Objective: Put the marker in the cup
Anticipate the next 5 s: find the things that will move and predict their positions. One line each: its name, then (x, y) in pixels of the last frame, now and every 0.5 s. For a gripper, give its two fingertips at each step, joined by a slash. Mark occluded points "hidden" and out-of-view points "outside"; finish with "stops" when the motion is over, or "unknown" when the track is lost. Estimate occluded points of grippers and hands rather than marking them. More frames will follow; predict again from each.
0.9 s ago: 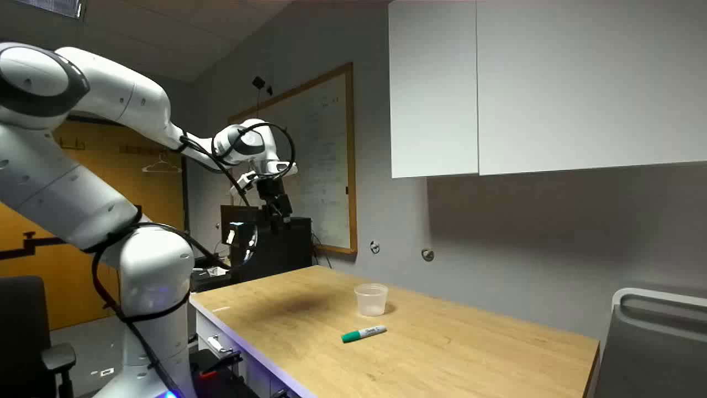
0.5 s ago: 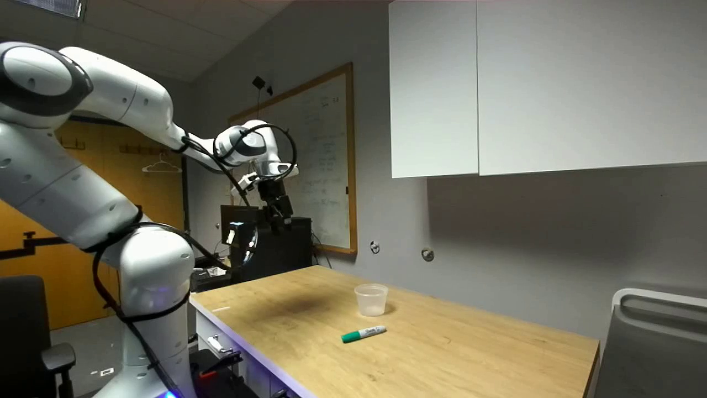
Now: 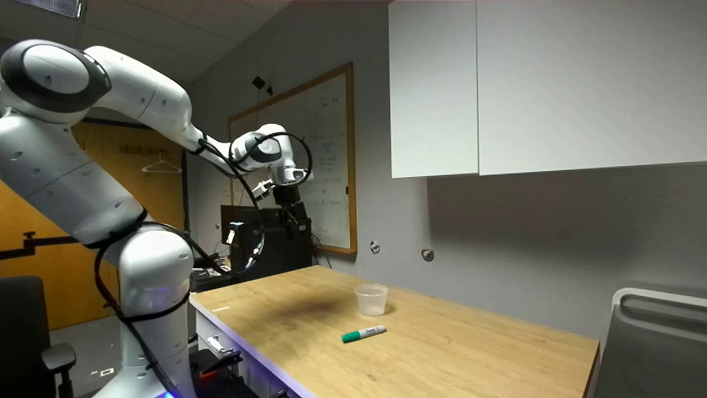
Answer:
green-capped marker: (363, 334) (363, 334) (363, 334) (363, 334) (363, 334) (363, 334) (361, 333) (354, 308) (350, 265) (355, 237) (371, 243)
gripper: (303, 237)/(291, 239) (329, 250)/(315, 248) (351, 273)/(333, 268) (367, 300)/(347, 292) (379, 326)/(358, 315) (383, 343)/(369, 332) (376, 336)/(372, 333) (367, 317)/(363, 314) (362, 256)/(361, 255) (364, 228)/(364, 227) (381, 240)/(382, 239)

